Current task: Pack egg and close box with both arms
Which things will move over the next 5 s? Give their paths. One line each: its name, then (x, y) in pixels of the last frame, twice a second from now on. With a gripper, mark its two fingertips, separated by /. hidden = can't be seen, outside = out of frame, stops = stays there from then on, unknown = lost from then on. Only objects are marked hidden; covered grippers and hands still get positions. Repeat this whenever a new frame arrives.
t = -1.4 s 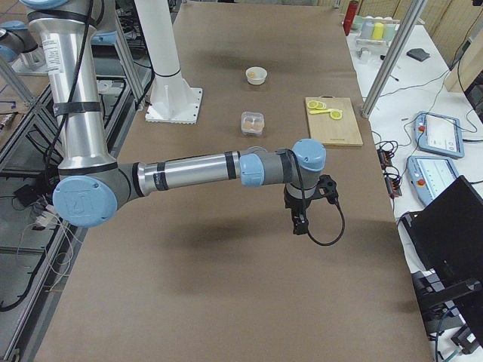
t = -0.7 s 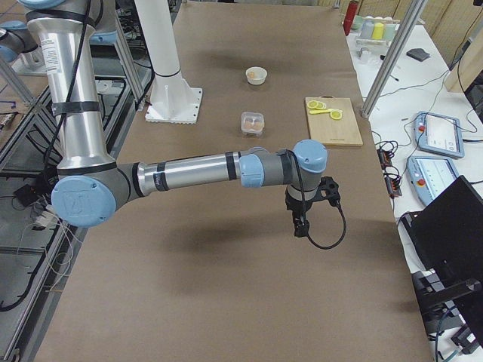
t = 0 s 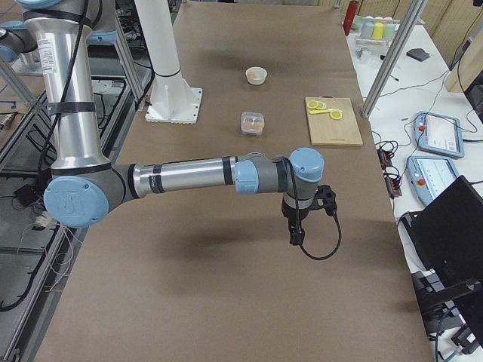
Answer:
left gripper: outside outside outside outside (270, 14)/(273, 15) (264, 32)/(270, 35) (258, 49)/(267, 55) (254, 63)/(265, 69) (252, 67)/(262, 72) (251, 71)/(259, 76) (250, 72)/(259, 77)
right gripper: (297, 245)/(296, 241) (294, 243)/(293, 239) (292, 241)/(291, 237) (291, 237)/(290, 234) (291, 234)/(290, 230) stops

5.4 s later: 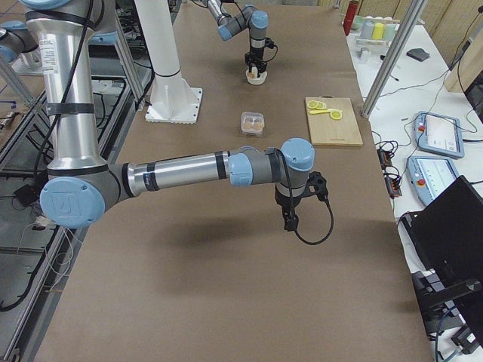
brown egg: (252, 75) (252, 73) (251, 72) (251, 72) (251, 71) (256, 71) (263, 70) (262, 82) (261, 94) (261, 98) (261, 102)
left gripper: (250, 73)/(259, 78) (248, 73)/(257, 77) (246, 73)/(255, 77) (246, 73)/(255, 77) (246, 72)/(254, 76) (253, 71)/(257, 75) (260, 70)/(261, 73) (261, 80)/(257, 85) (260, 90)/(255, 97) (261, 94)/(255, 101) (261, 98)/(255, 105)

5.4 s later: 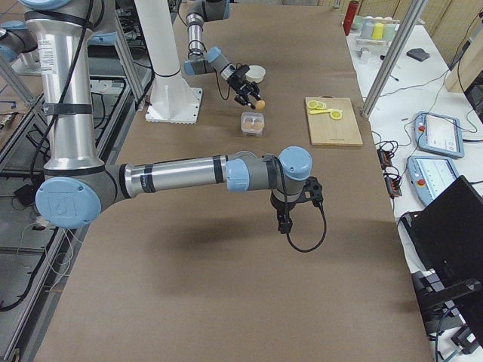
brown egg: (260, 105) (256, 108) (254, 110) (253, 112) (252, 115) (251, 118) stops
left gripper: (260, 101)/(254, 108) (256, 104)/(249, 111) (254, 105)/(246, 111) (253, 105)/(244, 112) (252, 106)/(242, 112) (252, 108)/(241, 113) (253, 104)/(242, 110) (258, 94)/(248, 101) (267, 74)/(261, 80) (276, 55)/(274, 59) (282, 36)/(282, 39)
right gripper: (285, 234)/(284, 230) (284, 234)/(283, 231) (283, 236)/(283, 232) (283, 236)/(282, 232) (283, 236)/(282, 233) (283, 237)/(282, 233) (285, 236)/(284, 232) (287, 231)/(286, 227) (290, 219)/(289, 216) (293, 207)/(292, 204) (291, 187)/(291, 184)

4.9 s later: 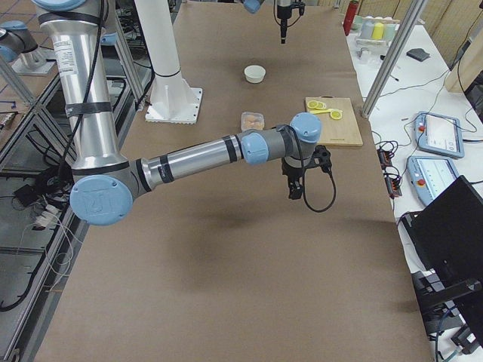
left gripper: (283, 41)/(283, 44) (279, 25)/(279, 27) (276, 16)/(276, 18) (277, 14)/(277, 16) (277, 11)/(277, 14) (278, 9)/(278, 11) (276, 9)/(276, 11) outside outside outside outside
right gripper: (295, 199)/(294, 196) (282, 159)/(282, 156) (269, 128)/(269, 126) (261, 120)/(261, 117) (259, 113)/(259, 111) (257, 107)/(257, 105) (262, 108)/(262, 106) (273, 139)/(273, 136) (286, 173)/(285, 170) (298, 207)/(296, 203) (300, 225)/(298, 222)

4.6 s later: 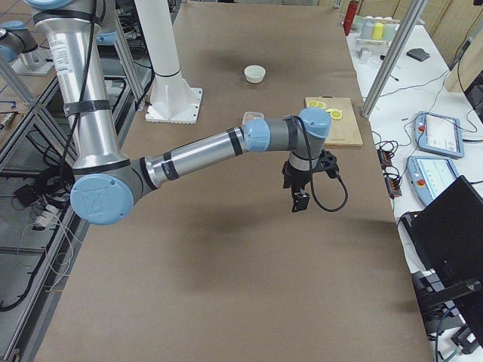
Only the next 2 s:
right gripper: (300, 212)/(298, 208) (300, 228)/(299, 224) (300, 243)/(299, 239) stops

